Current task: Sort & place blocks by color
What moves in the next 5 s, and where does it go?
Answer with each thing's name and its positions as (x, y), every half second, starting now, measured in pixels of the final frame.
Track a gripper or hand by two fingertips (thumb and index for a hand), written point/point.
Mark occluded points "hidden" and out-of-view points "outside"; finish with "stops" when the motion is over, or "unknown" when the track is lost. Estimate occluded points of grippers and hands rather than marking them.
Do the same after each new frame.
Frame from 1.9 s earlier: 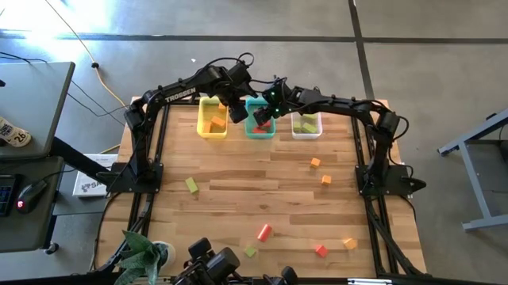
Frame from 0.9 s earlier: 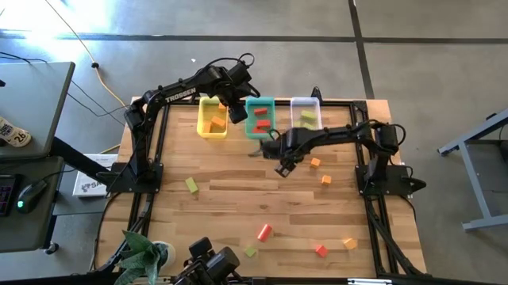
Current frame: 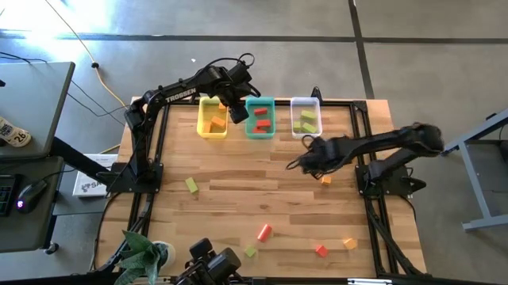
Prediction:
orange cube: hidden (315, 162) hidden hidden hidden hidden hidden hidden (294, 99) (301, 89) (298, 86)
human hand: outside outside outside outside outside outside outside outside (237, 283)/(250, 274) (252, 282)/(265, 269) (255, 282)/(267, 269)
robot's left gripper: (235, 103)/(239, 111) (237, 105)/(241, 112) (237, 105)/(241, 113) (237, 105)/(241, 113) (237, 105)/(241, 113) (242, 113)/(245, 120) (252, 125)/(253, 131) (273, 123)/(271, 131) (291, 105)/(289, 115) (301, 83)/(301, 95) (302, 83)/(302, 94)
robot's right gripper: (325, 158)/(332, 152) (316, 153)/(324, 151) (313, 160)/(322, 160) (311, 163)/(320, 164) (312, 164)/(316, 164) (298, 162)/(302, 161) (285, 150)/(288, 148) (282, 131)/(284, 129) (295, 103)/(296, 101) (303, 92)/(305, 90) (297, 90)/(299, 89)

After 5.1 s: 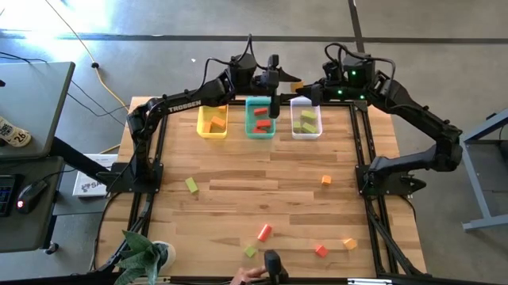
orange cube: (297, 86) (297, 86) (298, 86) (295, 90) (289, 94) (285, 94) hidden hidden hidden (215, 129) (215, 130)
human hand: (256, 282)/(267, 269) (256, 282)/(267, 271) (257, 283)/(267, 273) (252, 282)/(264, 272) (245, 282)/(255, 268) (228, 282)/(234, 269) (210, 283)/(212, 272) outside outside outside outside
robot's left gripper: (302, 83)/(302, 94) (302, 84)/(302, 92) (302, 86)/(303, 91) (301, 90)/(301, 95) (293, 91)/(294, 97) (276, 91)/(277, 96) (239, 97)/(241, 101) (218, 105)/(221, 108) (214, 112)/(219, 116) (216, 116)/(222, 121) (224, 125)/(229, 131)
robot's right gripper: (297, 90)/(299, 89) (297, 89)/(299, 88) (297, 89)/(299, 89) (297, 87)/(302, 85) (302, 87)/(308, 84) (309, 92)/(316, 88) (313, 94)/(320, 89) (314, 95)/(320, 89) (314, 95)/(320, 89) (315, 100)/(322, 94) (306, 120)/(309, 114)

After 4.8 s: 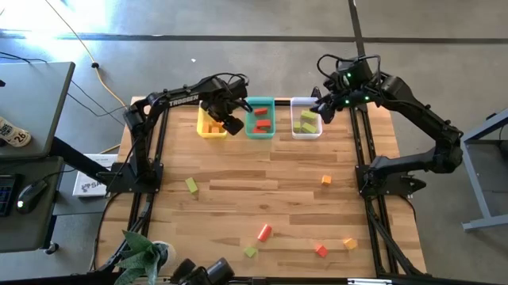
robot's left gripper: (221, 123)/(227, 128) (226, 131)/(230, 138) (219, 149)/(223, 157) (220, 154)/(223, 163) (219, 146)/(225, 153) (219, 145)/(225, 152) (219, 144)/(226, 151) (221, 142)/(227, 149) (222, 141)/(228, 148) (222, 134)/(227, 142) (217, 120)/(222, 128)
robot's right gripper: (310, 110)/(315, 104) (298, 139)/(299, 131) (292, 176)/(289, 165) (277, 208)/(273, 197) (274, 226)/(266, 217) (271, 233)/(263, 224) (269, 235)/(261, 228) (268, 236)/(261, 229) (267, 235)/(263, 229) (266, 229)/(264, 225) (259, 193)/(259, 189)

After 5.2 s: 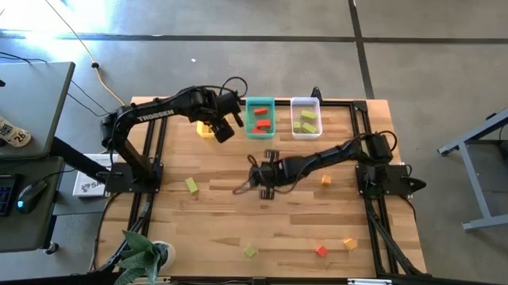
robot's left gripper: (214, 115)/(220, 122) (209, 106)/(215, 113) (213, 106)/(219, 112) (215, 106)/(222, 113) (214, 107)/(221, 113) (206, 115)/(215, 121) (200, 140)/(210, 144) (189, 161)/(199, 165) (187, 178)/(198, 179) (187, 186)/(197, 185) (189, 185)/(200, 183)
robot's right gripper: (260, 174)/(260, 170) (265, 133)/(265, 129) (262, 114)/(263, 111) (260, 120)/(262, 117) (260, 120)/(263, 114) (262, 115)/(266, 109) (261, 109)/(265, 103) (269, 119)/(273, 113) (267, 127)/(271, 121) stops

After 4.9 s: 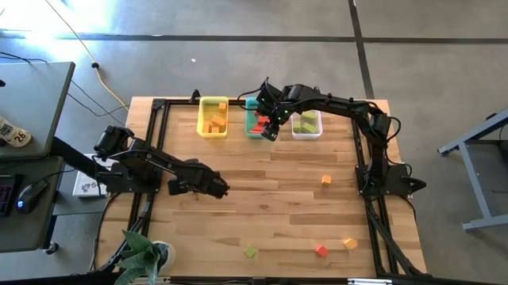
green rectangular block: hidden hidden hidden hidden hidden (233, 170) (240, 168) (241, 164) (240, 160) hidden hidden
robot's left gripper: (189, 185)/(200, 183) (188, 190)/(198, 188) (187, 189)/(197, 187) (192, 187)/(196, 187) (201, 182)/(205, 184) (223, 173)/(225, 177) (237, 167)/(237, 171) (241, 162)/(241, 166) (244, 155)/(244, 160) (243, 151)/(243, 159) (242, 146)/(243, 157)
robot's right gripper: (267, 129)/(270, 122) (267, 129)/(271, 122) (267, 129)/(270, 122) (265, 133)/(267, 126) (260, 139)/(263, 134) (251, 151)/(255, 147) (247, 164)/(251, 160) (243, 164)/(248, 160) (242, 161)/(244, 160) (244, 160)/(245, 159) (261, 153)/(261, 152)

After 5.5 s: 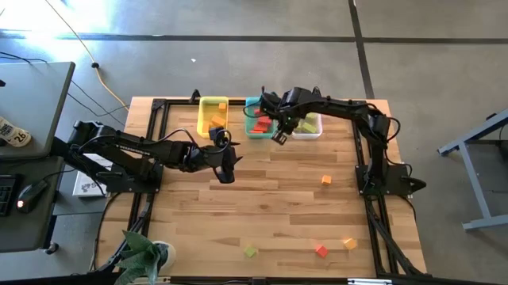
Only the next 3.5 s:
robot's left gripper: (240, 145)/(243, 155) (238, 136)/(242, 146) (238, 135)/(241, 144) (237, 135)/(241, 145) (234, 137)/(237, 147) (229, 139)/(233, 148) stops
robot's right gripper: (287, 129)/(287, 129) (299, 115)/(300, 114) (301, 114)/(302, 112) (301, 117)/(305, 114) (301, 133)/(305, 128) (307, 156)/(312, 151) (321, 186)/(326, 182) (336, 212)/(344, 205)

